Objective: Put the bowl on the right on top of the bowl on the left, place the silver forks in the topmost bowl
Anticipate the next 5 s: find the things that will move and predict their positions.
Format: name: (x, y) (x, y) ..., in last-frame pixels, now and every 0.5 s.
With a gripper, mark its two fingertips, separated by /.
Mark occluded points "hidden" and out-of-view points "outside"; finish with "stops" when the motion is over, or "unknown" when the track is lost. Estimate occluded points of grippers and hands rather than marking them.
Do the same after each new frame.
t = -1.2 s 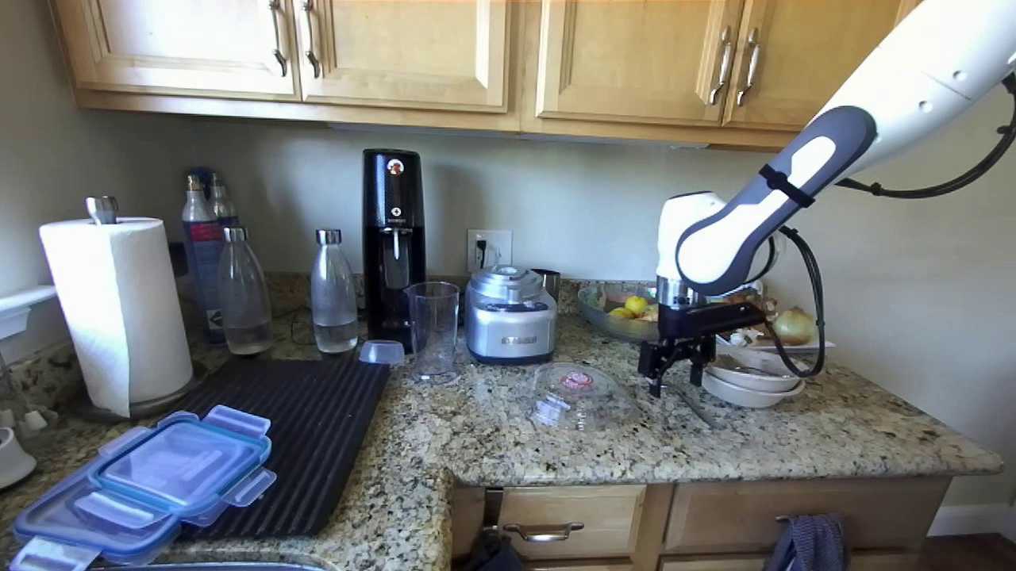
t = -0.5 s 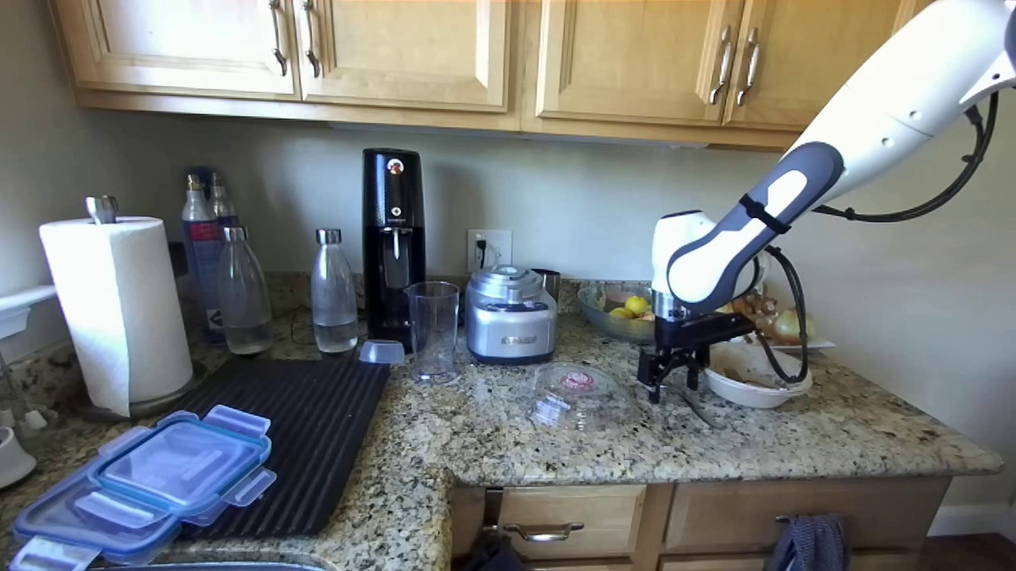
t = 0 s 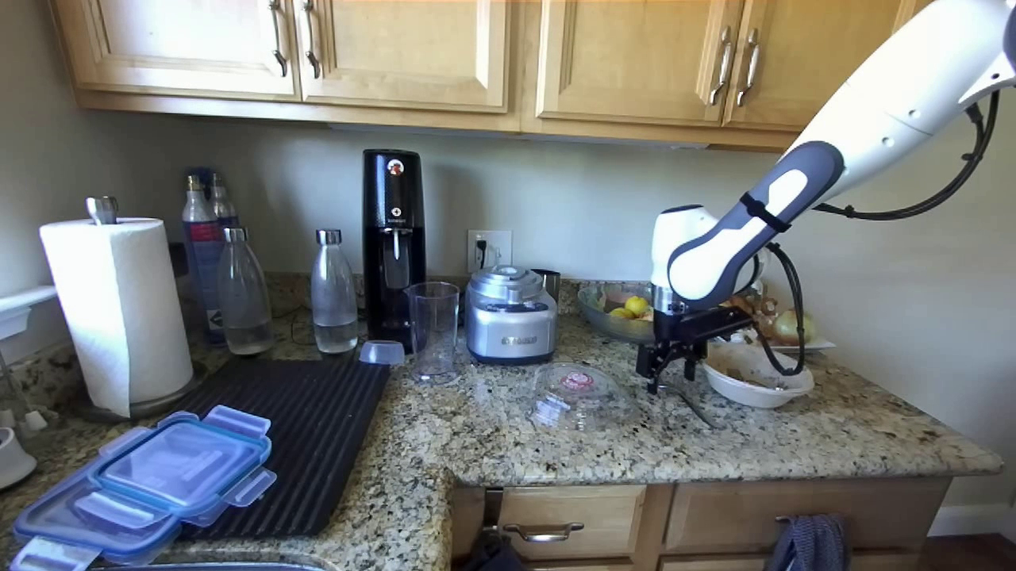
silver fork: (687, 403) (687, 403) (687, 403) (687, 403) (687, 403) (688, 404) (689, 404) (699, 387) (727, 346) (765, 335) (789, 347)
gripper: (687, 380)/(654, 392) (669, 384)/(637, 398) (674, 382)/(643, 396) (685, 382)/(654, 396) (684, 389)/(662, 398) (672, 394)/(667, 396) (675, 394)/(672, 395) (677, 375)/(675, 376) (707, 339)/(704, 341) (746, 328)/(743, 330) (774, 341)/(772, 343)

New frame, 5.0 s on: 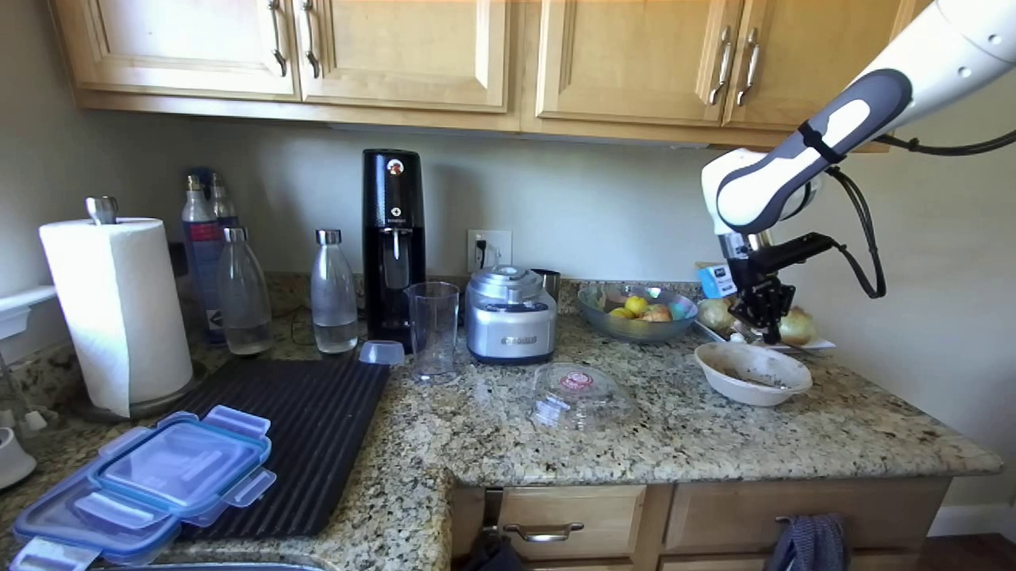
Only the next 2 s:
silver fork: (789, 347) (788, 372) (778, 382) stops
gripper: (774, 341)/(772, 343) (780, 368)/(778, 369) (771, 379)/(768, 380) (768, 368)/(754, 374) (768, 337)/(735, 348)

